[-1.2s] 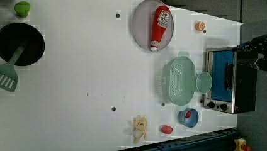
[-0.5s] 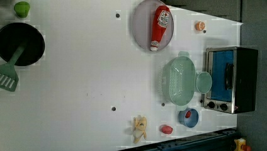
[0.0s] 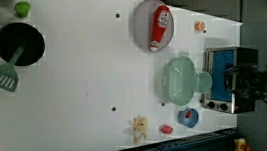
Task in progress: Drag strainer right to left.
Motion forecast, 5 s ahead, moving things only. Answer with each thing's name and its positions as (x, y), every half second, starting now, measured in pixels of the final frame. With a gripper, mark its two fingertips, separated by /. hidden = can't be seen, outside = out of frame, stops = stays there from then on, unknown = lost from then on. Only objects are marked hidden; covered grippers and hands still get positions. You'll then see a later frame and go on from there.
green oval strainer: (178, 81) (178, 81) (178, 81) (177, 80) (175, 78) (166, 79) (154, 81) (142, 81) (134, 81) (122, 81) (111, 82)
black robot gripper: (222, 73)/(230, 92) (184, 74)/(193, 91) (175, 67)/(178, 85) (171, 71)/(170, 88) (167, 70)/(165, 88) (157, 71)/(157, 89) (141, 73)/(143, 92) (130, 74)/(133, 93) (121, 74)/(124, 93) (106, 73)/(110, 93) (94, 73)/(97, 94)

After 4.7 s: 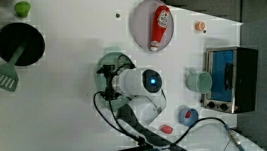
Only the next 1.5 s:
green oval strainer: (113, 81) (109, 82) (105, 83) (103, 83)
black robot gripper: (97, 72)/(101, 93) (92, 74)/(95, 95) (87, 74)/(90, 96) (99, 76)/(105, 98)

